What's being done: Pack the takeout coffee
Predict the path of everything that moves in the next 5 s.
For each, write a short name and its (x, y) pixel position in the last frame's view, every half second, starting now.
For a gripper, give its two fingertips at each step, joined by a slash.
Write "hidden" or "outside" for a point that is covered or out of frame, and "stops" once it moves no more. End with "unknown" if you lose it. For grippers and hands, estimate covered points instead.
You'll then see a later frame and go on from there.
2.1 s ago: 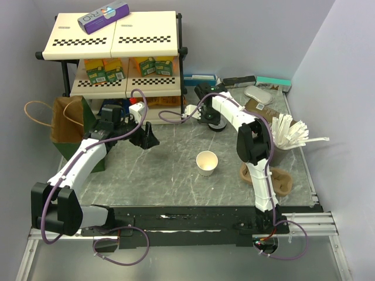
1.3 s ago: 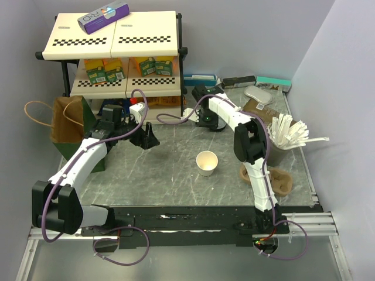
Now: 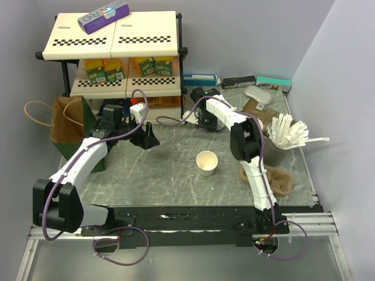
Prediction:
white cup lid: (216, 122) (215, 122) (215, 122) (214, 122) (214, 122) (214, 122) (214, 122) (213, 121) (213, 121) (216, 115) (206, 115)
black cup lid: (215, 123) (215, 123) (215, 123) (215, 123) (215, 123) (214, 123) (214, 123) (213, 123) (213, 122) (216, 116) (205, 117)
robot's left gripper: (149, 136)/(159, 143) (149, 136)/(159, 143) (149, 136)/(160, 143) (149, 137)/(160, 143) (149, 137)/(160, 143) (149, 137)/(160, 143) (149, 137)/(160, 143) (149, 137)/(159, 143) (148, 137)/(159, 143) (150, 137)/(160, 145) (157, 138)/(165, 151)
robot's right gripper: (215, 130)/(215, 130) (214, 128)/(214, 128) (212, 125)/(212, 125) (212, 131)/(212, 125) (211, 132)/(211, 126) (212, 128)/(212, 125) (213, 128)/(213, 125) (213, 131)/(213, 129) (213, 129)/(213, 129) (214, 122)/(214, 122) (203, 115)/(203, 115)

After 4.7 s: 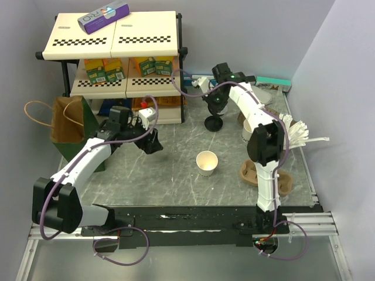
white cup lid: (219, 109) (195, 120) (191, 124) (192, 125) (193, 126) (193, 126) (196, 126) (195, 122) (197, 144) (173, 149) (157, 141)
black cup lid: (218, 110) (195, 122) (191, 125) (192, 127) (193, 128) (193, 128) (196, 127) stops
robot's left gripper: (154, 138)/(163, 148) (154, 138)/(162, 151) (147, 149)/(156, 162) (147, 149)/(156, 162) (148, 150)/(156, 162) (148, 150)/(157, 163) (148, 150)/(157, 163) (148, 150)/(157, 162) (150, 145)/(159, 158) (167, 145)/(174, 159) (156, 141)/(167, 152)
robot's right gripper: (214, 113)/(214, 113) (193, 123)/(193, 123) (189, 130)/(190, 128) (191, 138)/(193, 133) (195, 135)/(195, 131) (197, 134)/(197, 131) (197, 132)/(197, 132) (193, 122)/(193, 122) (196, 129)/(196, 129) (206, 152)/(206, 152) (212, 156)/(218, 144)

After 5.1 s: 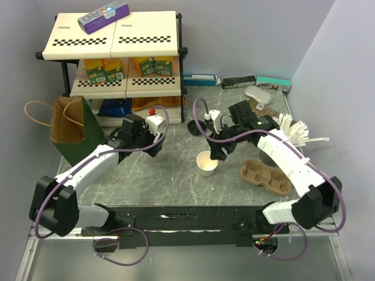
white paper cup: (207, 163) (205, 164) (193, 167) (189, 167) stops
white cup lid: (155, 139) (153, 138) (152, 138) (152, 138) (152, 138) hidden hidden (163, 133) (185, 140) (189, 152) (189, 155)
robot's left gripper: (150, 139)/(162, 148) (145, 141)/(157, 151) (134, 144)/(146, 153) (142, 143)/(150, 152) (150, 134)/(156, 142) (155, 140)/(158, 144) (157, 143)/(157, 144) (168, 126)/(168, 126) (181, 149)/(181, 149) (187, 152)/(187, 152) (187, 154)/(187, 154)
robot's right gripper: (211, 158)/(218, 148) (208, 166)/(214, 160) (188, 165)/(191, 161) (183, 157)/(189, 147) (204, 138)/(212, 126) (211, 133)/(220, 122) (211, 133)/(220, 122) (215, 143)/(228, 129) (200, 149)/(209, 139) (200, 158)/(207, 148) (197, 158)/(205, 150)

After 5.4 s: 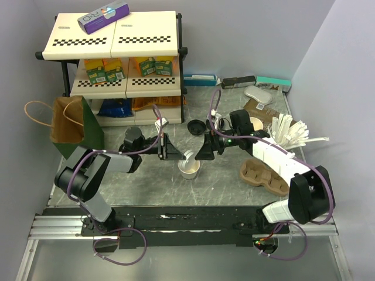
white cup lid: (188, 159) (188, 159) (188, 160) (187, 160) (186, 160) (189, 161) (191, 162) (191, 163) (192, 165) stops
robot's right gripper: (195, 157)/(202, 151) (195, 158)/(201, 152) (194, 158)/(201, 154) (194, 158)/(201, 154) (194, 158)/(202, 153) (194, 158)/(202, 154) (194, 159)/(203, 155) (193, 163)/(201, 158) (194, 166)/(202, 161) stops

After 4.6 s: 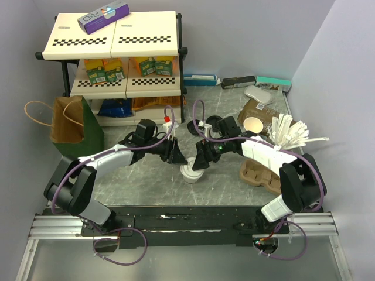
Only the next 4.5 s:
robot's left gripper: (184, 160)/(187, 163) (183, 158)/(187, 161) (180, 157)/(185, 160) (174, 158)/(179, 158) (177, 161)/(181, 162) (177, 163)/(181, 164) (181, 166)/(184, 167) (182, 164)/(186, 165) (183, 164)/(187, 165) (186, 164)/(190, 165)
robot's right gripper: (193, 169)/(200, 163) (192, 166)/(200, 161) (191, 164)/(199, 158) (187, 163)/(196, 157) (186, 163)/(195, 156) (187, 164)/(196, 157) (187, 162)/(196, 156) (191, 164)/(200, 159) (191, 164)/(196, 162) (193, 166)/(199, 163)

